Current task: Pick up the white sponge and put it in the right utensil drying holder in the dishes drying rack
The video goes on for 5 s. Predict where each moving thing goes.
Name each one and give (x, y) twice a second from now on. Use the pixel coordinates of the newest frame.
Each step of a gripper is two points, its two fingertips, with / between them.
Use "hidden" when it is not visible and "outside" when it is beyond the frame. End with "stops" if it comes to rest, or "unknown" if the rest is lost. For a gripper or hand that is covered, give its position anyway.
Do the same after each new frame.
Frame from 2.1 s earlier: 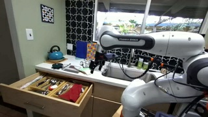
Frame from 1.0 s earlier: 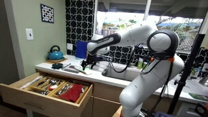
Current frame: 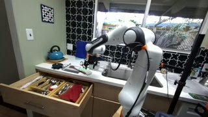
white sponge: (88, 72) (88, 72) (88, 72) (88, 72) (88, 72) (87, 71) (88, 65) (89, 61) (92, 59) (97, 57) (97, 56)
gripper: (93, 68)/(86, 69) (91, 69)/(85, 69) (92, 68)/(86, 69) (91, 70)/(85, 70) (89, 71)/(85, 71) (88, 70)/(87, 70) (88, 63)/(88, 63) (91, 59)/(90, 59) (92, 56)/(91, 56) (100, 54)/(100, 54) (100, 54)/(100, 54)

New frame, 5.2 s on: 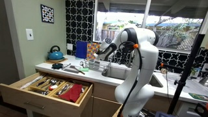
white sponge: (97, 56) (96, 57) (96, 57) (95, 58) (93, 60) (92, 62) stops
gripper: (98, 54)/(98, 54) (99, 55)/(98, 55) (98, 55)/(97, 55) (97, 55)/(97, 55) (97, 57)/(97, 57) (97, 58)/(96, 58) (98, 59)/(97, 59) stops

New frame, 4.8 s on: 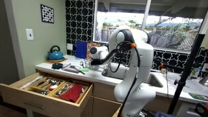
white sponge: (92, 62) (92, 62) (93, 62) (93, 62) (94, 62) (94, 62) (94, 61) (95, 60) stops

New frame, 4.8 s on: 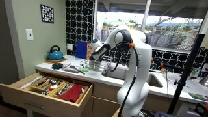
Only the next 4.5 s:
gripper: (101, 61)/(95, 61) (98, 62)/(96, 62) (97, 63)/(96, 63) (100, 64)/(95, 63) (100, 64)/(95, 63) (99, 62)/(95, 61) (99, 61)/(93, 60) (100, 60)/(93, 58) (101, 56)/(94, 55) (103, 52)/(97, 53)

